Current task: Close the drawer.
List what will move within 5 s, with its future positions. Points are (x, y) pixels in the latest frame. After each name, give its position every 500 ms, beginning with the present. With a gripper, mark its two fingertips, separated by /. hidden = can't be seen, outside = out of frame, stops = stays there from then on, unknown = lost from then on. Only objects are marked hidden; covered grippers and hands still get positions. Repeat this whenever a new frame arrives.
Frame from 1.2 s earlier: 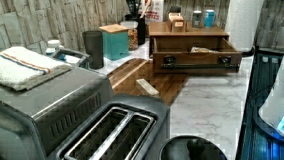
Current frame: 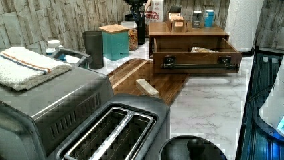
black robot gripper: (139, 25)/(137, 20) (140, 27)/(138, 22) (141, 30)/(139, 25) (143, 34)/(141, 28) (146, 44)/(144, 37) (150, 56)/(149, 47) (156, 65)/(156, 55) (167, 74)/(170, 63) (192, 81)/(190, 69) (188, 69)/(199, 57) (181, 60)/(203, 49)

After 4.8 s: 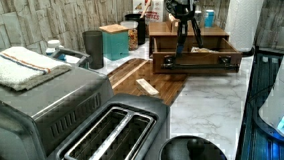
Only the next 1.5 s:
wooden drawer with black handle: (195, 55) (194, 52) (191, 48) (188, 44)
black robot gripper: (178, 58)/(201, 47) (184, 61)/(205, 49) (184, 55)/(205, 43) (184, 50)/(204, 37)

